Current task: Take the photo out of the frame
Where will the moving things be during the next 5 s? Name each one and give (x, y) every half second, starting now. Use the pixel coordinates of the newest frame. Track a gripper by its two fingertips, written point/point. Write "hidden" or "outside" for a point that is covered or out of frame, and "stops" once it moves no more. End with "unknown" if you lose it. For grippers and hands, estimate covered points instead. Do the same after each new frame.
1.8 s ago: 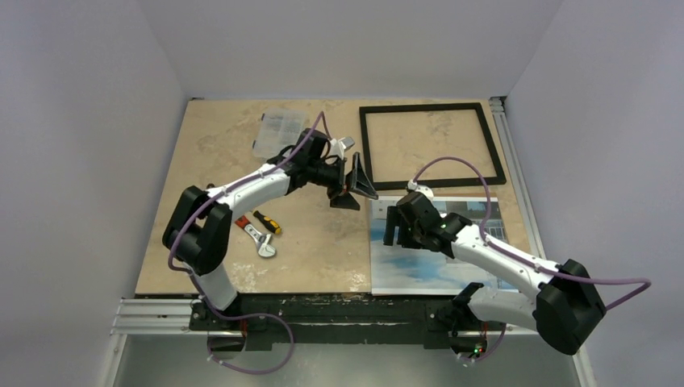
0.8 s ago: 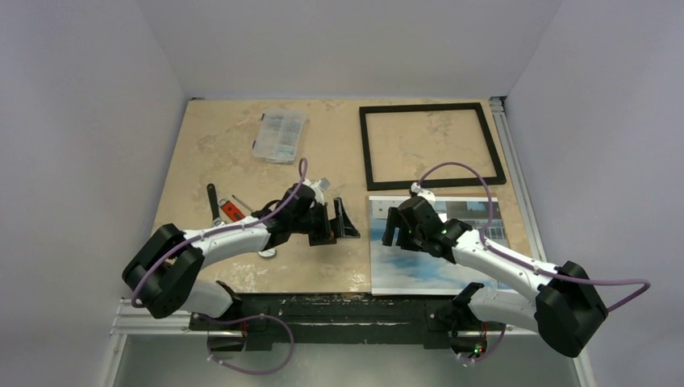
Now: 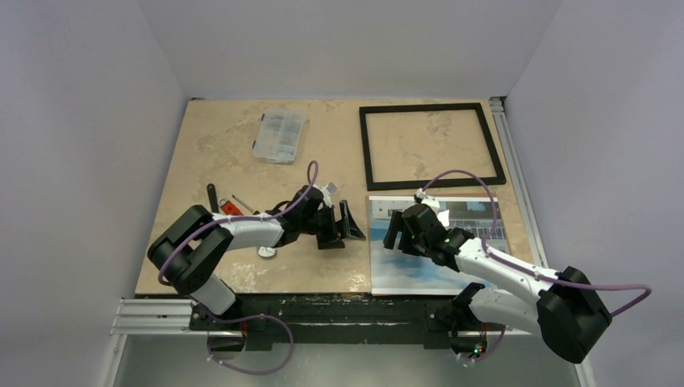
robot's left gripper: (346, 245)/(364, 238) (365, 249)/(379, 243) (370, 249)/(380, 244) (376, 246)/(381, 242) (372, 252)/(383, 245) (359, 277)/(373, 272) (370, 284)/(381, 278) (375, 284)/(383, 278) (379, 279)/(386, 274) (379, 281)/(382, 279) (377, 280)/(377, 280)

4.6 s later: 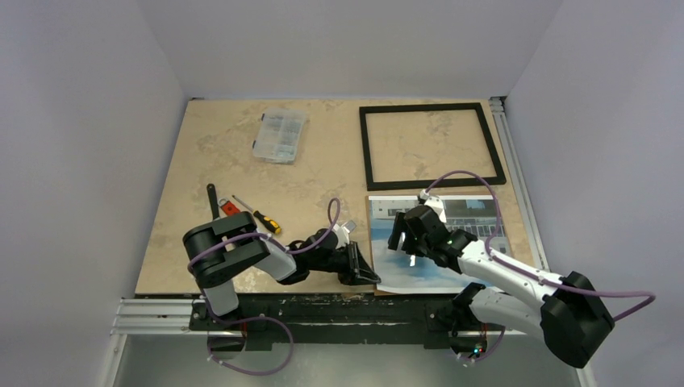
printed photo of building and sky: (437, 245) (436, 245) (435, 245) (433, 245) (432, 245) (432, 247) (428, 248) (421, 250) stops
robot's left gripper: (379, 281)/(380, 281) (378, 275)/(378, 275) (376, 267)/(376, 267) (375, 266)/(375, 266) (378, 265)/(378, 265) (380, 268)/(380, 268) (373, 271)/(373, 271) (371, 267)/(371, 267) (362, 258)/(362, 258) (340, 276)/(351, 275) (345, 282)/(360, 279)

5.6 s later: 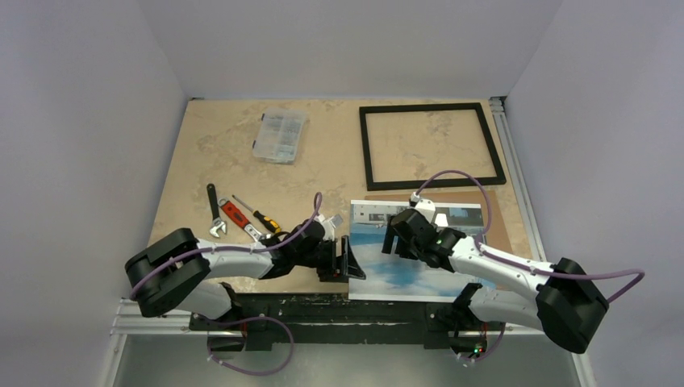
robot's left gripper: (350, 280)/(365, 277) (345, 278)/(360, 273) (353, 281)/(367, 276) (361, 279)/(370, 273) (361, 284)/(366, 280) (365, 267)/(366, 266) (362, 259)/(362, 259) (352, 248)/(354, 248) (343, 272)/(354, 270) (354, 275)/(363, 272) (363, 274)/(369, 271)

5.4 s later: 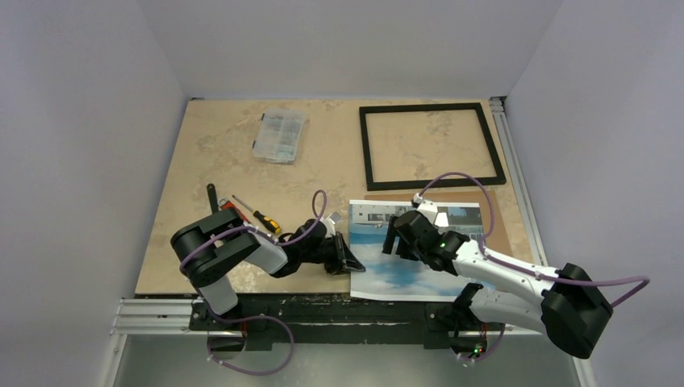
printed photo of building and sky: (417, 250) (416, 248) (388, 242) (356, 234) (337, 194) (377, 172) (416, 180) (388, 237) (372, 235) (382, 241) (393, 242)
robot's left gripper: (364, 269)/(364, 269) (363, 259)/(363, 259) (349, 247)/(349, 247) (316, 218)/(316, 218) (321, 163)/(321, 163) (391, 124)/(391, 124) (390, 169)/(390, 169) (348, 219)/(348, 219) (313, 225)/(313, 225) (321, 247)/(321, 247) (338, 258)/(338, 258)
robot's right gripper: (384, 246)/(408, 251) (385, 246)/(410, 251) (390, 244)/(415, 250) (398, 245)/(423, 252) (403, 231)/(425, 239) (415, 225)/(436, 235) (426, 225)/(445, 235) (417, 231)/(438, 241) (408, 233)/(429, 242) (404, 234)/(426, 242) (402, 235)/(424, 244)

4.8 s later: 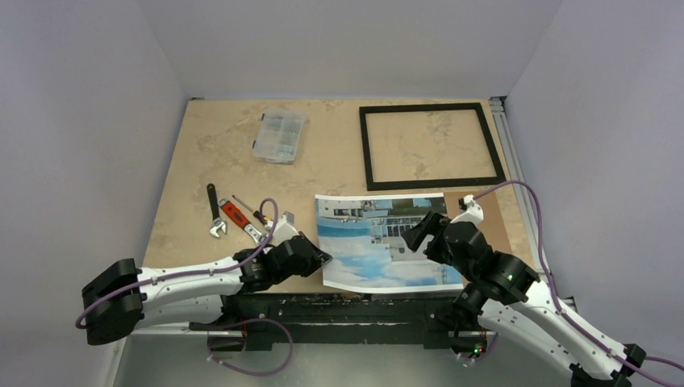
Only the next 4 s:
printed photo of building and sky: (387, 244) (401, 241) (419, 240) (429, 239) stops
robot's left gripper: (331, 256)/(331, 256) (354, 255)/(354, 255) (372, 258)/(372, 258) (385, 263)/(385, 263) (382, 264)/(383, 264) (360, 260)/(376, 255) (300, 191)/(323, 191) (179, 155)/(212, 154) (162, 155)/(196, 153)
robot's right gripper: (403, 234)/(424, 243) (402, 235)/(424, 244) (403, 235)/(424, 244) (403, 235)/(424, 244) (402, 236)/(424, 244) (402, 237)/(423, 245) (406, 223)/(432, 230) (447, 185)/(473, 187) (470, 187)/(492, 183)

